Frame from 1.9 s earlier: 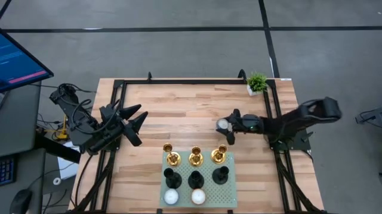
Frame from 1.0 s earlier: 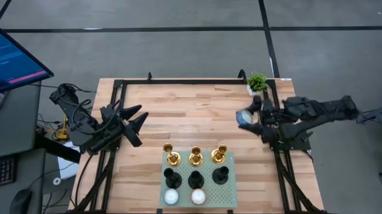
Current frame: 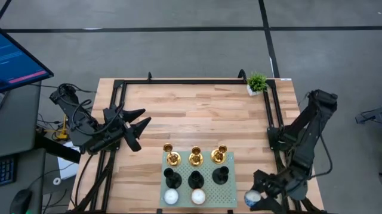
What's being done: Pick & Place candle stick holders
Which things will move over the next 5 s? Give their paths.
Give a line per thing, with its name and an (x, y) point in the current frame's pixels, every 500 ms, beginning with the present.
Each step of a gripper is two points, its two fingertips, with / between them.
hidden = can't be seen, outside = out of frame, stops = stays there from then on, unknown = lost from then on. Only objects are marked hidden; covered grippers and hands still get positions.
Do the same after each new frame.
white candle in blue patterned jar: (252, 199) (244, 200) (236, 201) (231, 199) (225, 197) (222, 196) (221, 196) (221, 196) (222, 192) stops
right gripper: (249, 209)/(248, 193) (241, 211)/(238, 194) (232, 211)/(230, 194) (226, 209)/(225, 191) (220, 206)/(220, 189) (216, 205)/(217, 188) (215, 205)/(216, 187) (217, 206)/(217, 188) (222, 201)/(221, 184) (231, 202)/(231, 182) (232, 183)/(233, 174)

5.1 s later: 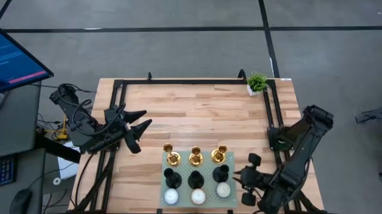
left gripper: (147, 111)/(152, 119) (147, 111)/(152, 119) (147, 111)/(152, 119) (147, 111)/(152, 119) (143, 107)/(147, 113) (132, 95)/(135, 98) (129, 98)/(129, 99) (129, 111)/(129, 112) (138, 123)/(138, 124) (144, 131)/(144, 133) (145, 133)/(145, 134)
right gripper: (232, 178)/(233, 172) (227, 176)/(228, 174) (225, 179)/(225, 177) (224, 181)/(224, 180) (229, 169)/(229, 168) (248, 135)/(248, 133) (254, 120)/(254, 119) (253, 119)/(253, 118) (245, 128)/(245, 127) stops

